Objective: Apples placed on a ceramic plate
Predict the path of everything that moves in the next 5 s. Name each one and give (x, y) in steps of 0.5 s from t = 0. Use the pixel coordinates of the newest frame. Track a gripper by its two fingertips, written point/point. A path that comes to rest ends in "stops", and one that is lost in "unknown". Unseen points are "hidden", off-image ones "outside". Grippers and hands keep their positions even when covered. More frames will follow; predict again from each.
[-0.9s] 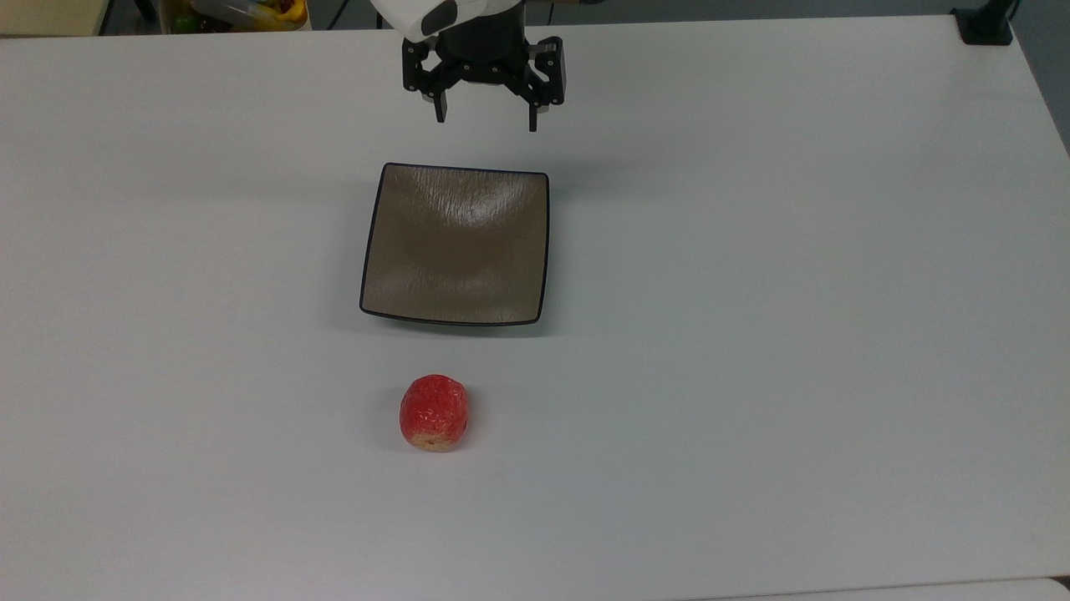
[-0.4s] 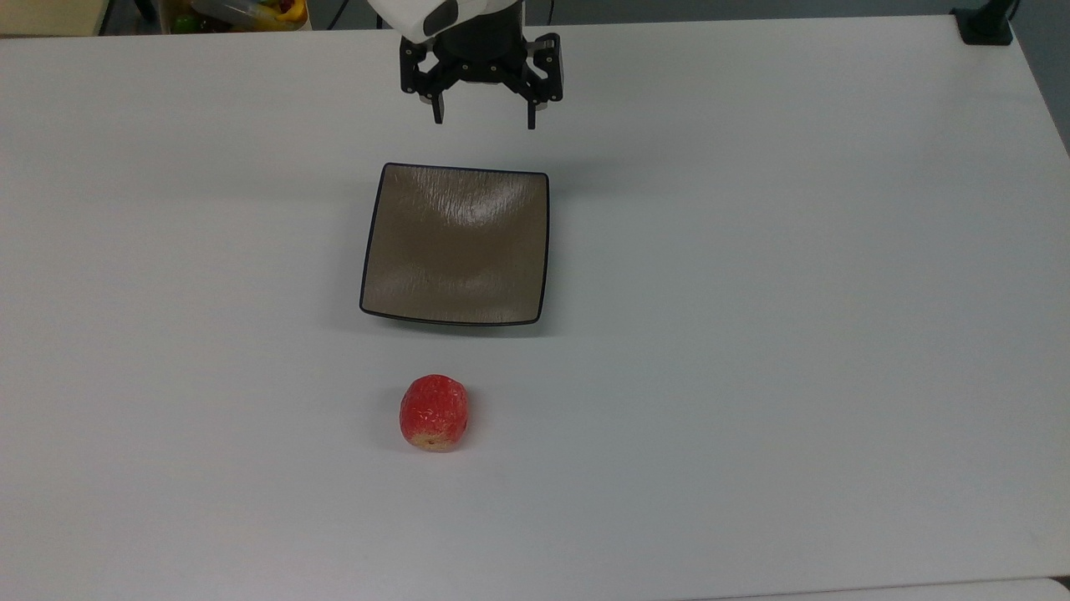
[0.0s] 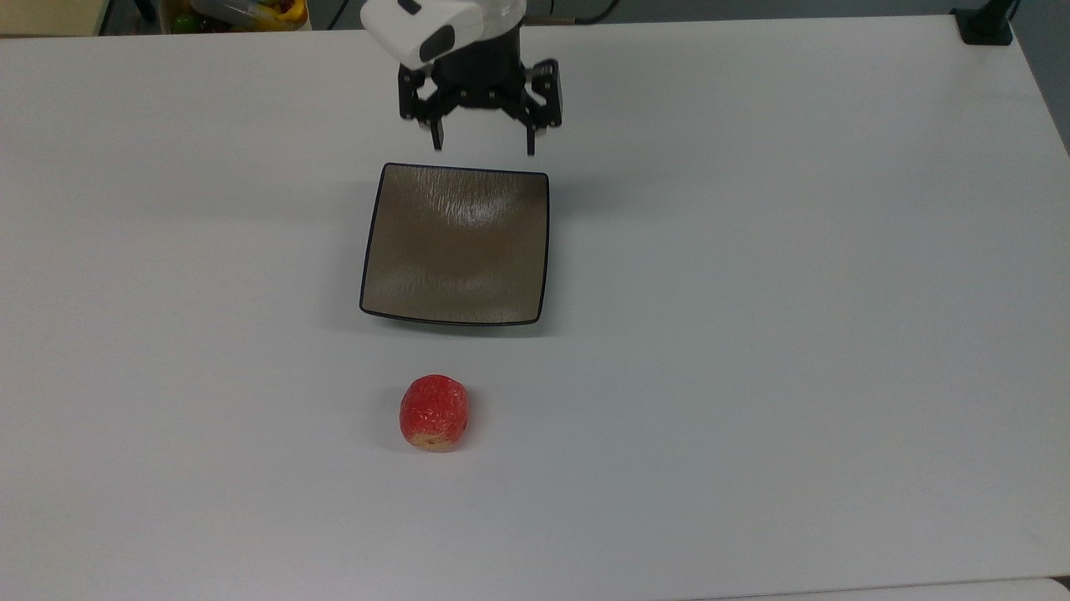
red apple: (433, 412) (433, 412) (433, 412) (426, 415) (416, 420) (411, 424) (391, 400) (431, 295) (426, 244) (440, 234) (452, 240)
gripper: (444, 150)/(528, 155) (405, 278)/(490, 285) (377, 359)/(460, 366) (379, 384)/(458, 391) (378, 395)/(456, 404) (386, 410)/(441, 416) (359, 386)/(417, 396) (402, 282)/(460, 287) (446, 211)/(514, 206) (441, 207)/(518, 201) (444, 123)/(527, 121)

